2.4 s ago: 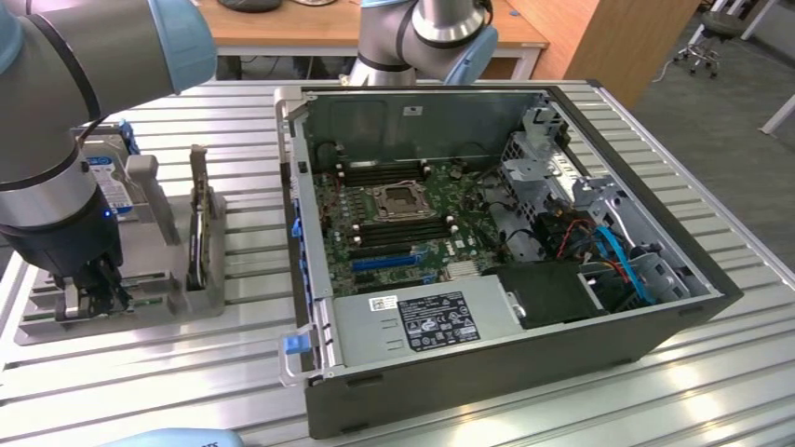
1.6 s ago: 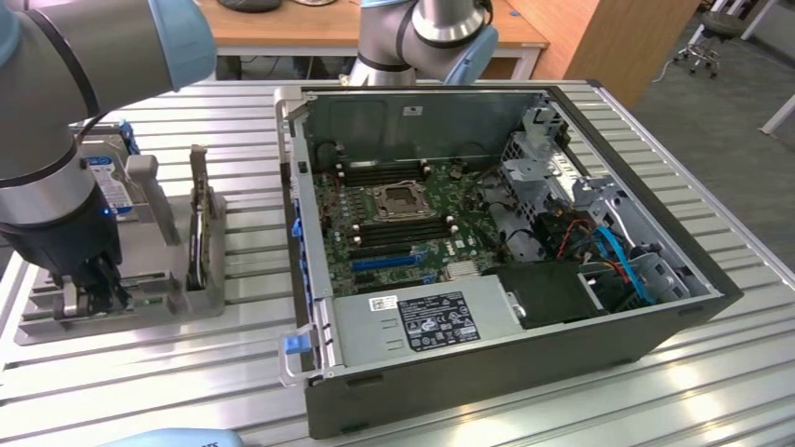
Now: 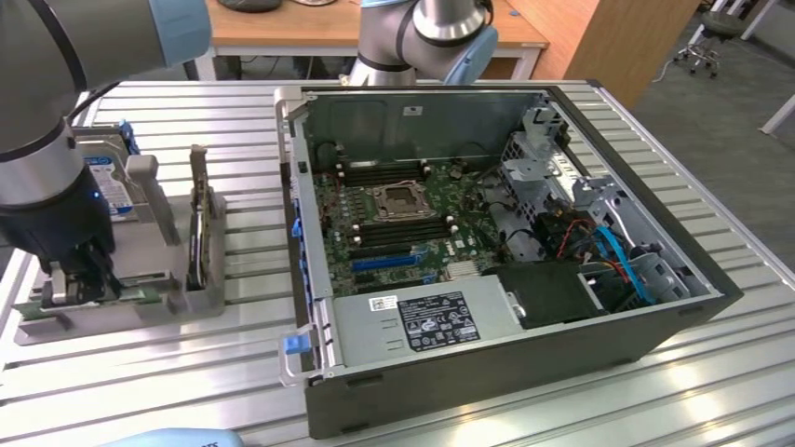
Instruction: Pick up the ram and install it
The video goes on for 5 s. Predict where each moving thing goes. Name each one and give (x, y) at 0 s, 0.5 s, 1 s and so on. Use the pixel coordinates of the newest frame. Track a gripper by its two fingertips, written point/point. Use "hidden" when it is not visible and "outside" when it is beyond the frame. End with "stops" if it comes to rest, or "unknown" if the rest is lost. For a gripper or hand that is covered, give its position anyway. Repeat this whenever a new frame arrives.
green RAM stick: (87, 302) (82, 297) (78, 292) (73, 286) (68, 279) (63, 272) (58, 265) (52, 257) (45, 247) (37, 237) (30, 227)
black robot gripper: (94, 297)/(96, 292) (89, 292)/(90, 287) (84, 286)/(85, 281) (80, 280)/(82, 275) (78, 274)/(79, 269) (75, 267)/(77, 262) (72, 261)/(75, 256) (68, 253)/(71, 248) (61, 243)/(64, 238) (54, 233)/(57, 228) (47, 223)/(50, 218)

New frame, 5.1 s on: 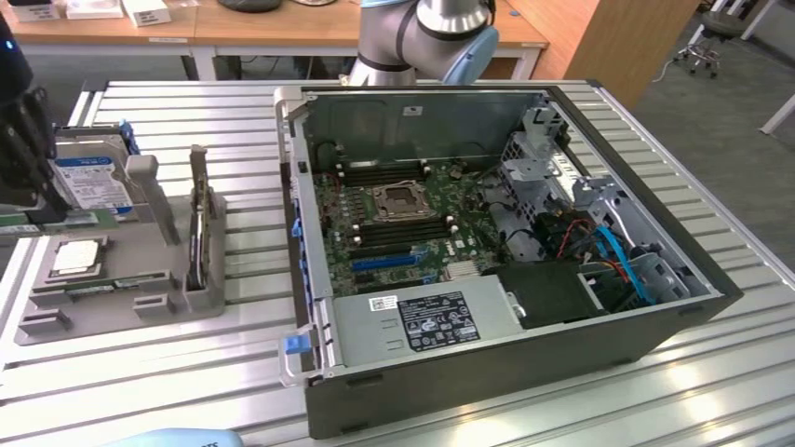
green RAM stick: (29, 225) (21, 215) (14, 204) (7, 194) (1, 185) (2, 183) (3, 181) (3, 179) (4, 178) (17, 176) (29, 175)
black robot gripper: (46, 221)/(48, 216) (39, 210)/(41, 205) (31, 200)/(34, 195) (24, 189)/(26, 184) (18, 180)/(20, 175) (18, 177)/(21, 172) (19, 175)/(22, 170) (20, 172)/(23, 167) (21, 170)/(24, 165) (35, 169)/(38, 164) (49, 169)/(52, 164)

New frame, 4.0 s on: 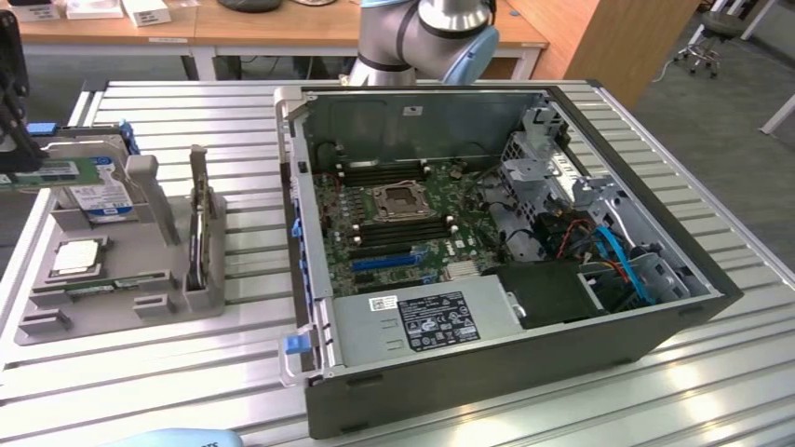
green RAM stick: (4, 178) (17, 176) (29, 175) (40, 174) (51, 173) (64, 172) (75, 172) (86, 171) (95, 170) (104, 170) (112, 169)
black robot gripper: (21, 170)/(24, 165) (35, 169)/(38, 164) (49, 169)/(52, 164) (63, 168)/(66, 163) (76, 167)/(78, 162) (88, 166)/(91, 161) (101, 165)/(103, 160) (113, 165)/(115, 160) (123, 164)/(126, 159) (132, 163)/(135, 158) (141, 163)/(144, 158)

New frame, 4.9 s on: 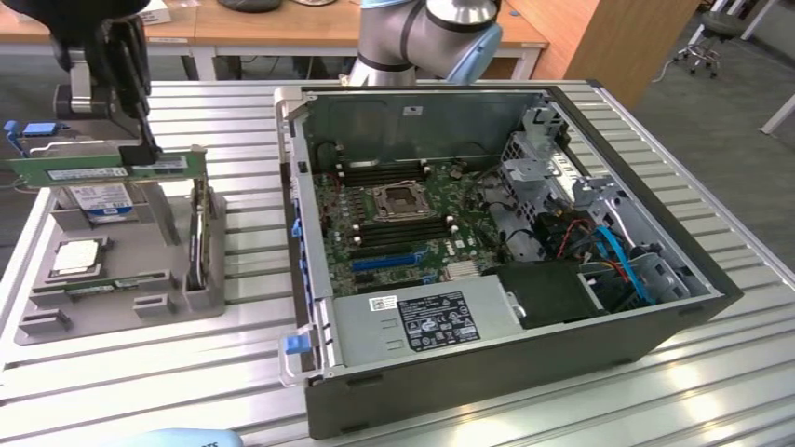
green RAM stick: (111, 169) (119, 168) (128, 168) (137, 167) (146, 167) (159, 166) (176, 165) (193, 164) (211, 163) (232, 161) (252, 160)
black robot gripper: (139, 163)/(142, 158) (149, 162)/(151, 157) (159, 162)/(161, 157) (169, 161)/(170, 156) (179, 160)/(180, 155) (192, 160)/(194, 155) (208, 159)/(210, 154) (225, 158)/(226, 153) (242, 157)/(243, 152) (262, 156)/(263, 151) (281, 155)/(283, 150)

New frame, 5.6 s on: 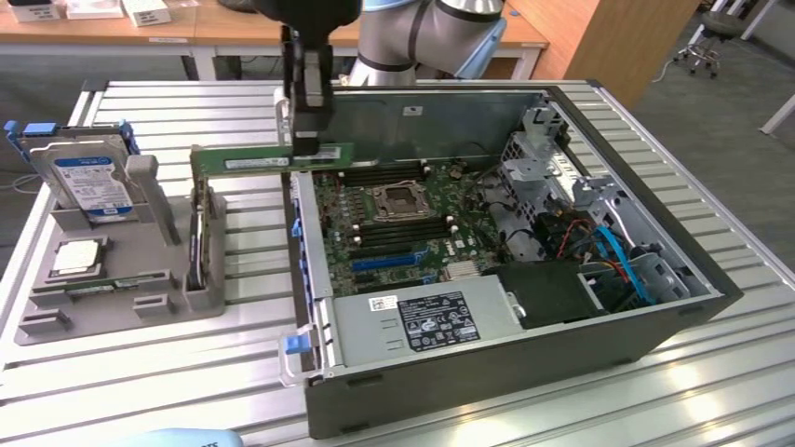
green RAM stick: (273, 159) (296, 158) (319, 157) (342, 156) (362, 155) (379, 154) (397, 153) (415, 153) (427, 152) (436, 151) (441, 150)
black robot gripper: (306, 153)/(307, 148) (327, 152)/(328, 147) (349, 151)/(350, 146) (371, 150)/(371, 145) (392, 149)/(391, 144) (411, 148)/(410, 143) (428, 147)/(427, 142) (445, 145)/(443, 140) (458, 144)/(457, 139) (467, 144)/(465, 139) (471, 144)/(470, 139)

